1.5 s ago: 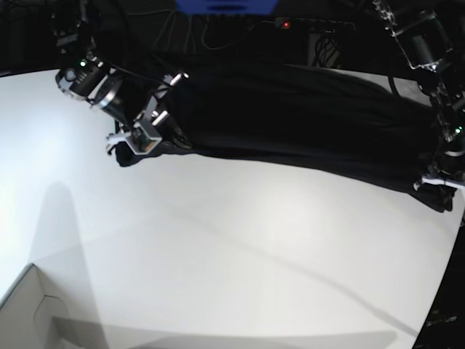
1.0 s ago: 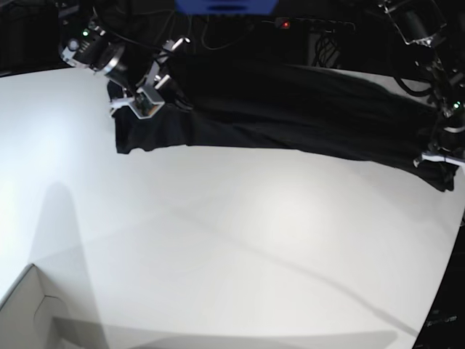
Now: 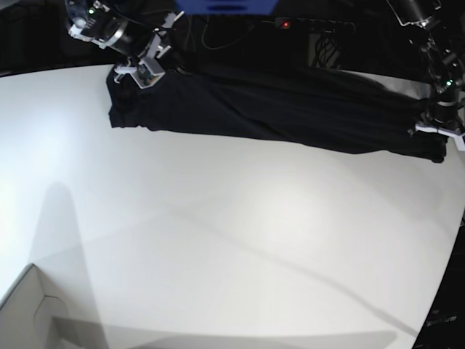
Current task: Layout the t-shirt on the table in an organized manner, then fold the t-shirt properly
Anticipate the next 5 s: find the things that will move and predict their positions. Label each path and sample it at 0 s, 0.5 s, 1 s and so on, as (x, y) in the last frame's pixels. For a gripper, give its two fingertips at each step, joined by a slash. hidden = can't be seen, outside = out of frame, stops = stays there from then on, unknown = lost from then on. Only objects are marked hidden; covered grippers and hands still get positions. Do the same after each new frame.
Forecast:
black t-shirt: (268, 110) (268, 111) (269, 113) (268, 121) (267, 128) (266, 129) (266, 129) (266, 129) (266, 130) (267, 131) (272, 138)
robot's left gripper: (438, 145)/(436, 146) (438, 145)/(436, 146) (438, 145)/(436, 146) (438, 146)/(436, 147) (452, 137)/(434, 150) (462, 129)/(441, 147) (447, 131)/(417, 144) (446, 125)/(419, 141) (441, 133)/(413, 147) (425, 138)/(421, 140) (431, 166)/(427, 167)
robot's right gripper: (191, 69)/(190, 70) (190, 71)/(182, 78) (188, 83)/(175, 92) (178, 122)/(166, 129) (175, 131)/(163, 138) (174, 129)/(161, 137) (174, 129)/(161, 137) (174, 129)/(161, 137) (174, 130)/(161, 138) stops

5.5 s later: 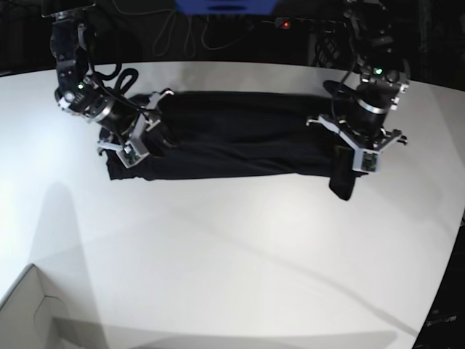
black t-shirt: (241, 137) (233, 137) (228, 136) (219, 137) (216, 137) (216, 137) (216, 137) (216, 137) (225, 137) (241, 137) (258, 137)
robot's left gripper: (342, 168)/(336, 167) (290, 161)/(285, 158) (270, 156)/(264, 153) (253, 160)/(247, 157) (242, 170)/(224, 159) (244, 181)/(219, 167) (347, 177)/(322, 175) (405, 165)/(383, 169) (416, 151)/(395, 156) (408, 136)/(387, 141) (373, 150)/(352, 151)
robot's right gripper: (176, 142)/(163, 152) (163, 148)/(149, 158) (163, 141)/(149, 151) (163, 141)/(149, 150) (163, 141)/(149, 150) (148, 144)/(134, 152) (103, 144)/(78, 149) (116, 141)/(93, 143) (134, 140)/(131, 140) (150, 155)/(147, 156) (223, 155)/(220, 157)

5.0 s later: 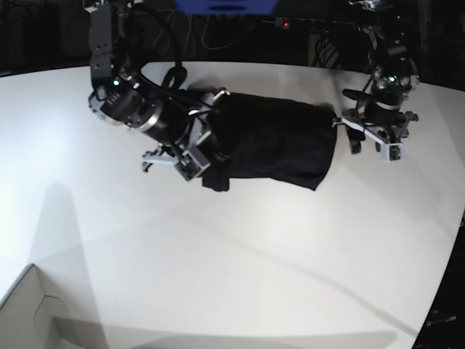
black t-shirt: (258, 137) (272, 142) (283, 148) (285, 151) (286, 153) (287, 155) (287, 156) (287, 156) (297, 146) stops
robot's left gripper: (373, 150)/(352, 151) (363, 133)/(342, 133) (357, 127)/(334, 125) (339, 118)/(317, 113) (339, 118)/(316, 113) (339, 116)/(316, 111) (341, 116)/(318, 111) (373, 111)/(350, 109) (414, 112)/(393, 115) (426, 108)/(406, 113) (397, 152)/(364, 161)
robot's right gripper: (223, 155)/(220, 157) (285, 174)/(283, 177) (318, 168)/(317, 171) (333, 172)/(332, 175) (347, 142)/(342, 163) (330, 169)/(314, 195) (299, 154)/(281, 175) (296, 147)/(295, 148) (342, 97)/(342, 98) (332, 83)/(323, 104) (288, 73)/(278, 92)

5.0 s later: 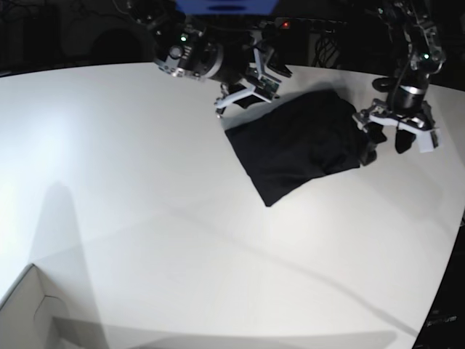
black t-shirt: (299, 145) (299, 145) (299, 145) (305, 148) (304, 149) (304, 149) (304, 149) (301, 155) (276, 160) (231, 157) (204, 154)
robot's left gripper: (397, 152)/(364, 161) (374, 158)/(352, 167) (364, 171)/(363, 171) (373, 173)/(372, 174) (391, 178)/(371, 188) (381, 135)/(349, 150) (366, 137)/(341, 155) (339, 146)/(332, 150) (321, 182)/(316, 183) (241, 194)/(238, 187) (203, 197)/(202, 189)
robot's right gripper: (288, 73)/(278, 92) (276, 73)/(264, 92) (275, 74)/(264, 92) (274, 74)/(263, 92) (270, 70)/(259, 89) (267, 70)/(256, 89) (262, 69)/(251, 88) (246, 79)/(235, 97) (167, 115)/(151, 128) (112, 118)/(94, 124) (100, 104)/(82, 110)

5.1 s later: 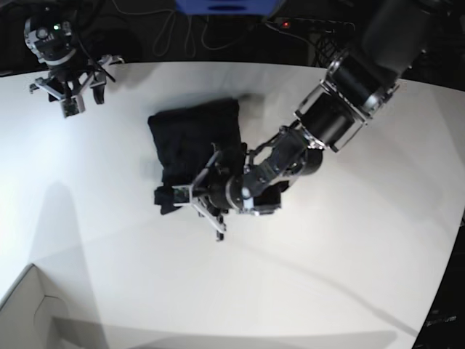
robot's left gripper: (194, 190)/(194, 182) (186, 192)/(187, 175) (178, 222)/(183, 191) (283, 295)/(265, 268) (429, 147)/(403, 139) (460, 71)/(436, 70) (451, 60)/(427, 60) (448, 52)/(424, 53) (447, 49)/(425, 49) (418, 20)/(407, 21) (377, 8)/(377, 8)
robot's right gripper: (102, 100)/(84, 106) (101, 97)/(82, 102) (102, 98)/(83, 102) (105, 103)/(86, 107) (130, 119)/(129, 119) (167, 105)/(166, 106) (142, 114)/(140, 114) (166, 116)/(165, 117) (171, 105)/(170, 106) (125, 95)/(124, 96) (88, 17)/(88, 17)

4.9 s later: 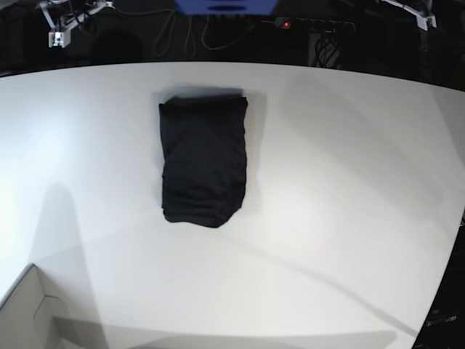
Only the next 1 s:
robot's left gripper: (393, 10)/(393, 11) (335, 19)/(335, 19) (330, 26)/(330, 26)
robot's right gripper: (87, 26)/(86, 26) outside outside

